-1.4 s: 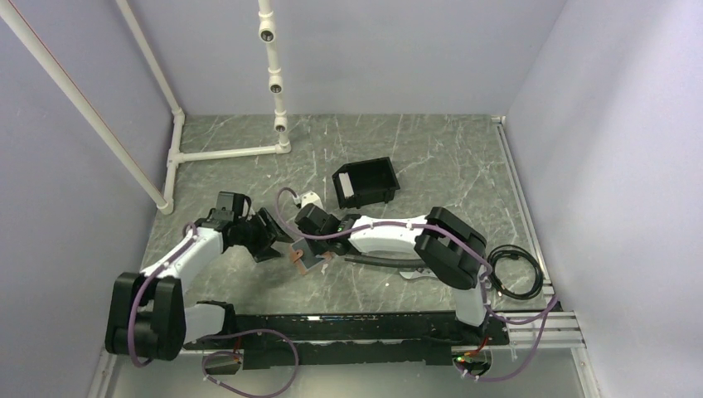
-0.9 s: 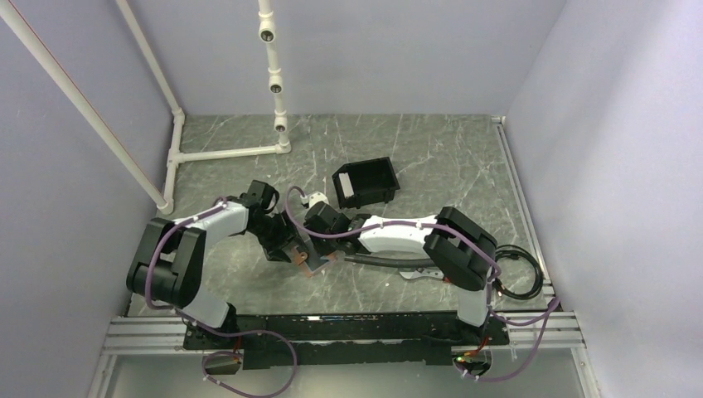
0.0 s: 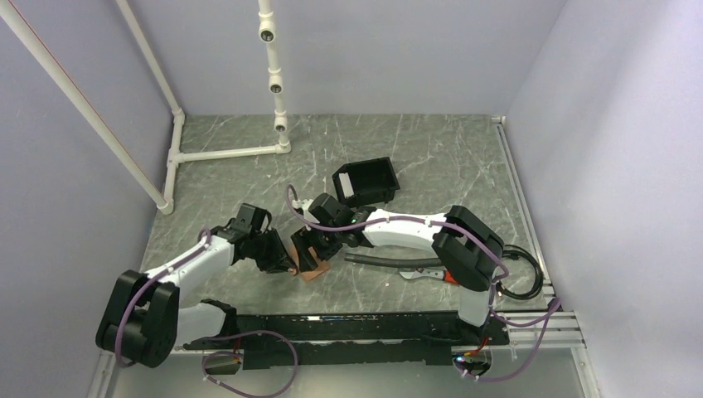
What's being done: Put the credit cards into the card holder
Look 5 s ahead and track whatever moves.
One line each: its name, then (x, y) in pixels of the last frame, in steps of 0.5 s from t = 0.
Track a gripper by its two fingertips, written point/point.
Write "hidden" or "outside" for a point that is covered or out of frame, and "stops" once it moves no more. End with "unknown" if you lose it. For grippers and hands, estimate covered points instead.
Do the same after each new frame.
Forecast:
robot's left gripper: (290, 268)/(295, 265) (290, 265)/(294, 262) (294, 260)/(300, 255) (282, 270)/(298, 256) (280, 270)/(300, 253) (291, 254)/(308, 244) (296, 272)/(308, 261) (291, 248)/(298, 240) (298, 257)/(298, 257) stops
robot's right gripper: (301, 269)/(317, 256) (304, 262)/(312, 259) (302, 263)/(309, 261) (304, 263)/(309, 262) (305, 264)/(309, 262) (305, 264)/(309, 262) (305, 265)/(309, 263) (305, 264)/(309, 262) (300, 264)/(309, 260) (292, 264)/(302, 260) (291, 265)/(296, 263)

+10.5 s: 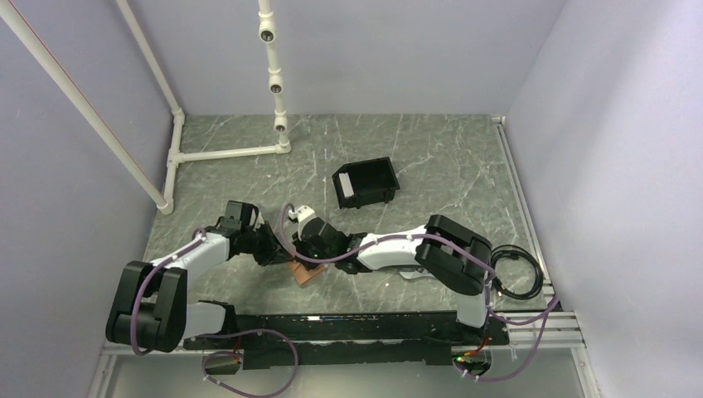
brown leather card holder: (306, 265) (304, 265) (310, 266) (317, 270) (324, 274) (327, 276) (325, 273) (320, 265) stops
robot's left gripper: (292, 258)/(292, 258) (292, 247)/(292, 247) (296, 266)/(296, 266) (298, 264)/(298, 264) (298, 263)/(298, 263) (303, 239)/(303, 239) (318, 253)/(318, 253) (310, 249)/(310, 249) (314, 253)/(314, 253) (308, 257)/(308, 257) (308, 257)/(308, 257)
robot's right gripper: (300, 261)/(300, 261) (301, 260)/(301, 260) (304, 259)/(304, 259) (309, 264)/(309, 264) (313, 267)/(318, 266) (314, 268)/(323, 266) (331, 274)/(332, 274) (321, 270)/(322, 269) (321, 269)/(326, 267) (313, 262)/(321, 260) (313, 264)/(317, 263)

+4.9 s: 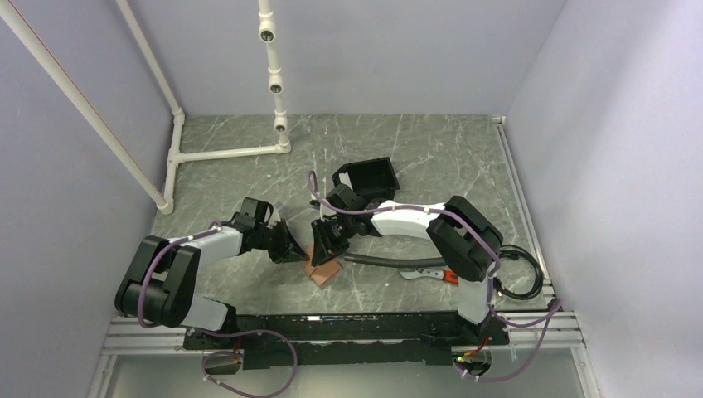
robot's left gripper: (308, 257)/(308, 257) (308, 257)/(308, 257) (308, 257)/(308, 257) (308, 257)/(308, 257) (308, 257)/(308, 257) (310, 257)/(310, 257) (310, 257)/(310, 257) (310, 257)/(310, 257) (310, 257)/(310, 257) (310, 257)/(310, 257) (297, 232)/(307, 225)
robot's right gripper: (313, 264)/(318, 263) (313, 265)/(313, 265) (316, 265)/(317, 264) (315, 264)/(317, 263) (315, 262)/(315, 262) (315, 260)/(316, 260) (317, 261)/(318, 261) (319, 261)/(319, 261) (319, 262)/(320, 262) (318, 263)/(319, 263) (319, 260)/(335, 251)

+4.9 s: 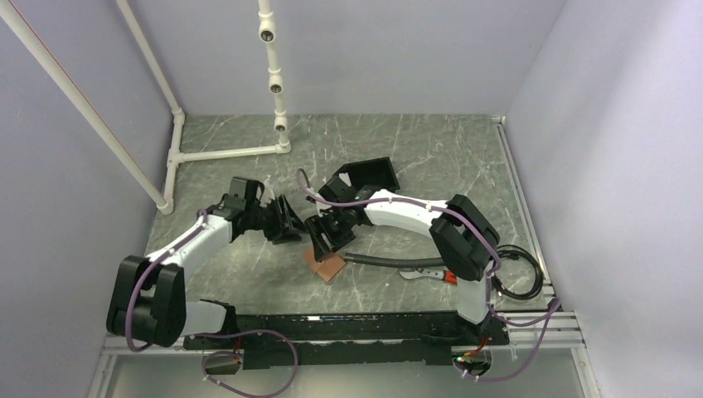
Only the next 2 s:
brown leather card holder: (324, 262) (316, 258) (274, 236) (243, 217) (230, 209)
robot's left gripper: (301, 237)/(309, 231) (274, 222)/(290, 213) (213, 195)/(233, 186) (197, 196)/(222, 184) (174, 162)/(206, 154)
robot's right gripper: (316, 259)/(332, 251) (323, 266)/(338, 256) (267, 230)/(277, 227) (238, 187)/(264, 180) (367, 132)/(407, 119)

